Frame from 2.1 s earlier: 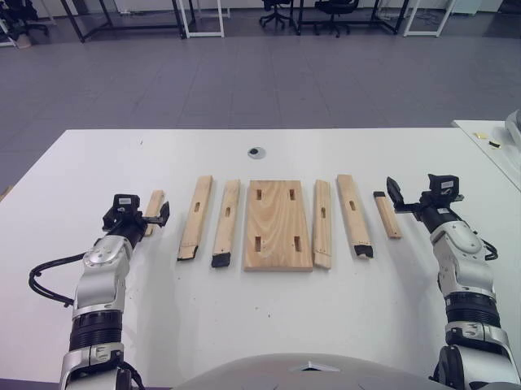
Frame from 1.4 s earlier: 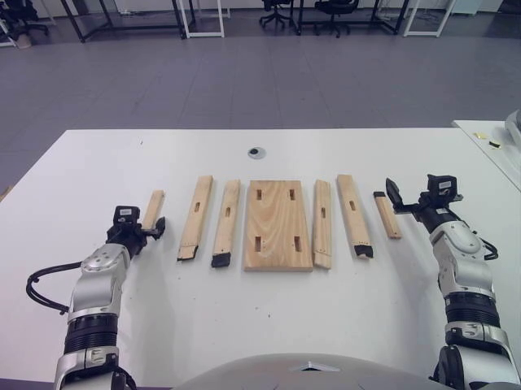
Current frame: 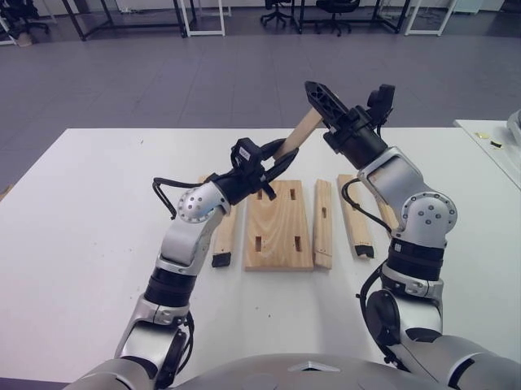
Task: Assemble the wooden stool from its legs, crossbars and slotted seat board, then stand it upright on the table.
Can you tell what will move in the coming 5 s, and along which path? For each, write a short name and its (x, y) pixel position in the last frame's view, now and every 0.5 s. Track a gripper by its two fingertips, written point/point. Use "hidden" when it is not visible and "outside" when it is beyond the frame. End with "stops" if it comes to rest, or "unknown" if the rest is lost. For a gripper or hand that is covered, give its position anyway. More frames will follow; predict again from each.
short wooden crossbar: (300, 133) (326, 151) (346, 168) (346, 181) (346, 194) (350, 194) (350, 194) (350, 194) (347, 192) (332, 184) (299, 170)
plain slotted wooden leg: (322, 223) (322, 223) (323, 223) (327, 223) (331, 223) (338, 222) (339, 222) (339, 222) (338, 217) (322, 201) (277, 179)
wooden leg with torn black tape: (354, 215) (354, 215) (354, 215) (354, 215) (354, 215) (356, 215) (358, 215) (363, 215) (370, 215) stops
left gripper: (287, 139)/(299, 149) (270, 142)/(286, 154) (255, 144)/(274, 158) (243, 143)/(263, 155) (231, 142)/(252, 153) (232, 143)/(252, 154) (233, 144)/(252, 155) (233, 146)/(252, 157) (233, 151)/(252, 159) (235, 152)/(250, 153) (244, 133)/(254, 131)
right gripper: (306, 82)/(318, 84) (338, 111)/(349, 113) (362, 137)/(372, 140) (357, 153)/(367, 155) (352, 168)/(361, 171) (343, 180)/(360, 182) (331, 204)/(358, 203) (327, 229)/(359, 222) (332, 231)/(361, 224) (325, 218)/(346, 210) (288, 202)/(303, 185)

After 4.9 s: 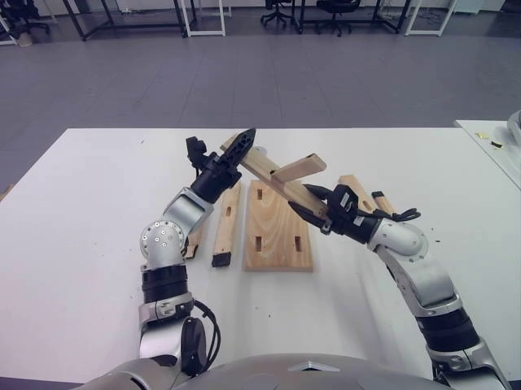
short wooden crossbar: (299, 169) (300, 174) (393, 270) (411, 289) (411, 289) (411, 289) (411, 289) (411, 289) (411, 289) (402, 282) (386, 270)
plain slotted wooden leg: (277, 179) (277, 180) (231, 196) (214, 205) (213, 209) (224, 206) (235, 203) (237, 201) (232, 200) stops
left gripper: (245, 131)/(256, 128) (239, 143)/(247, 141) (195, 162)/(206, 159) (179, 173)/(191, 169) (181, 178)/(194, 175) (198, 177)/(214, 174) (215, 175)/(234, 174) (182, 149)/(209, 143) (115, 105)/(153, 91) (99, 85)/(142, 70) (118, 81)/(160, 68)
right gripper: (288, 202)/(304, 184) (289, 204)/(300, 186) (339, 217)/(361, 206) (350, 215)/(374, 206) (349, 208)/(373, 199) (345, 201)/(370, 191) (342, 193)/(367, 184) (366, 225)/(380, 209) (409, 284)/(404, 256) (409, 296)/(401, 269) (381, 278)/(379, 261)

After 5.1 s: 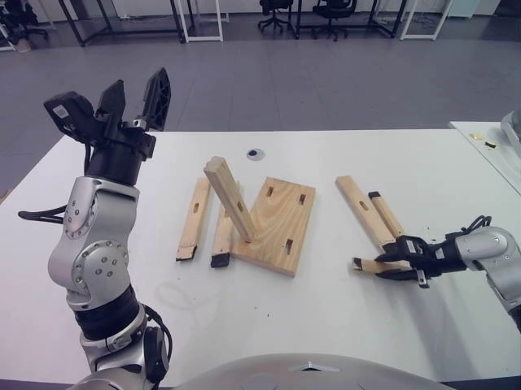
slotted wooden seat board: (277, 225) (277, 225) (277, 225) (277, 225) (277, 225) (277, 225) (283, 221) (292, 216) stops
short wooden crossbar: (383, 267) (349, 82) (295, 39) (237, 31) (179, 23) (167, 141) (200, 185) (204, 192) (205, 195) (210, 190) (212, 191)
plain slotted wooden leg: (230, 199) (230, 199) (230, 199) (230, 199) (230, 199) (231, 198) (243, 198) (260, 197) stops
left gripper: (121, 80)/(164, 67) (242, 34)/(295, 30) (228, 18)/(273, 16) (180, 10)/(212, 9) (132, 2)/(152, 1) (140, 115)/(155, 117) (180, 164)/(192, 165) (184, 170)/(195, 172) (186, 174)/(196, 176) (191, 169)/(202, 171) (195, 169)/(206, 171)
right gripper: (375, 275)/(374, 259) (338, 85)/(355, 68) (326, 67)/(346, 47) (319, 92)/(339, 69) (313, 118)/(333, 91) (293, 227)/(300, 205) (287, 265)/(290, 242) (310, 256)/(314, 233) (319, 253)/(325, 232) (319, 258)/(324, 238) (319, 260)/(324, 240)

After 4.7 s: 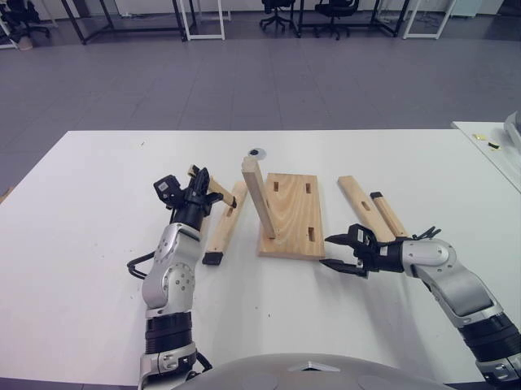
slotted wooden seat board: (292, 216) (292, 216) (290, 217) (290, 217) (290, 217) (290, 216) (289, 216) (287, 215) (285, 214) (288, 208) (288, 206)
short wooden crossbar: (212, 187) (211, 194) (211, 196) (215, 197) (210, 199) (202, 201) (197, 202) (200, 202) (204, 202) (194, 144) (268, 31)
plain slotted wooden leg: (260, 197) (260, 197) (258, 198) (257, 198) (257, 198) (257, 198) (257, 197) (253, 195) (249, 193) (255, 189) (256, 188)
wooden leg with black taped tip: (225, 223) (225, 224) (220, 226) (220, 226) (216, 227) (211, 229) (207, 230) (208, 230) (209, 229) (211, 166) (277, 48)
wooden leg with thin black edge: (195, 218) (195, 218) (195, 218) (195, 218) (188, 219) (179, 222) (172, 223) stops
left gripper: (194, 166)/(205, 167) (196, 171)/(207, 173) (204, 174)/(211, 177) (211, 177)/(218, 179) (205, 190)/(220, 191) (197, 206)/(222, 205) (190, 220)/(223, 217) (194, 225)/(221, 223) (197, 229)/(219, 230) (198, 173)/(221, 174) (259, 52)/(283, 72)
right gripper: (319, 260)/(324, 240) (318, 261)/(324, 240) (320, 261)/(326, 241) (320, 264)/(326, 243) (319, 263)/(325, 243) (317, 261)/(324, 241) (315, 260)/(322, 240) (311, 260)/(317, 240) (306, 259)/(313, 240) (331, 238)/(339, 220) (355, 47)/(377, 43)

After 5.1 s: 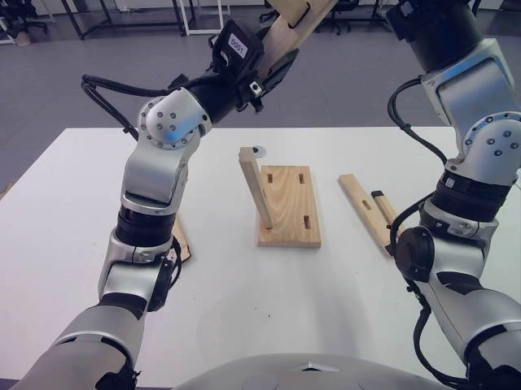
short wooden crossbar: (287, 6) (290, 3) (303, 6) (327, 14) (328, 95) (324, 174) (322, 176) (319, 179) (316, 184) (314, 187) (313, 188)
plain slotted wooden leg: (256, 188) (256, 188) (256, 188) (256, 188) (256, 188) (257, 188) (261, 188) (265, 189) (274, 191) stops
wooden leg with black taped tip: (293, 22) (297, 17) (318, 21) (347, 36) (356, 114) (358, 188) (358, 186) (358, 184) (357, 182) stops
left gripper: (274, 26)/(299, 50) (274, 18)/(301, 41) (289, 25)/(315, 51) (284, 43)/(307, 74) (239, 48)/(271, 78) (198, 50)/(239, 76) (206, 51)/(247, 77) (214, 52)/(255, 78) (223, 56)/(263, 81) (260, 74)/(295, 104) (270, 90)/(300, 121)
right gripper: (360, 0)/(385, 0) (382, 0)/(417, 0) (377, 0)/(404, 0) (397, 0)/(416, 0) (390, 76)/(405, 76) (377, 152)/(390, 153) (375, 149)/(390, 152) (373, 147)/(389, 152) (367, 147)/(384, 152) (362, 149)/(380, 154) (360, 152)/(378, 158)

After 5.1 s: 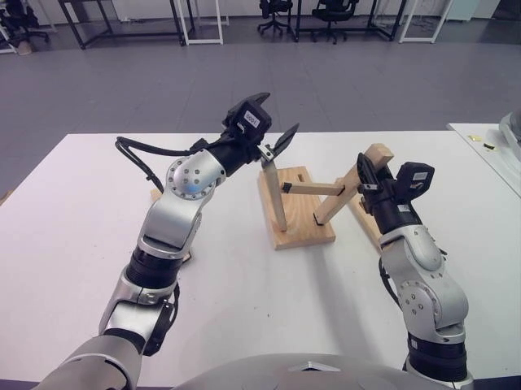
slotted wooden seat board: (294, 207) (292, 208) (292, 207) (291, 207) (289, 207) (289, 208) (291, 214) (291, 213) (291, 212) (291, 212) (280, 218)
short wooden crossbar: (313, 188) (311, 190) (310, 189) (312, 189) (315, 190) (317, 192) (321, 200) (321, 200) (324, 197) (324, 197) (287, 211)
plain slotted wooden leg: (274, 192) (272, 193) (271, 193) (275, 195) (281, 198) (283, 200) (288, 208) (288, 207) (296, 207) (296, 207) (248, 204)
wooden leg with black taped tip: (353, 184) (352, 185) (351, 183) (350, 181) (351, 179) (353, 179) (357, 183) (357, 182) (358, 179) (358, 179) (331, 204)
left gripper: (270, 93)/(299, 124) (265, 89)/(295, 119) (257, 87)/(290, 115) (262, 92)/(295, 119) (268, 93)/(301, 119) (263, 87)/(297, 114) (272, 94)/(305, 121) (256, 81)/(292, 107) (238, 93)/(275, 114) (208, 191)/(237, 206) (205, 193)/(229, 213)
right gripper: (360, 153)/(378, 158) (358, 154)/(376, 160) (355, 153)/(375, 159) (348, 162)/(370, 165) (349, 160)/(374, 159) (344, 154)/(369, 147) (296, 197)/(315, 184) (299, 96)/(327, 82) (294, 145)/(319, 134) (396, 165)/(419, 155) (336, 218)/(356, 201)

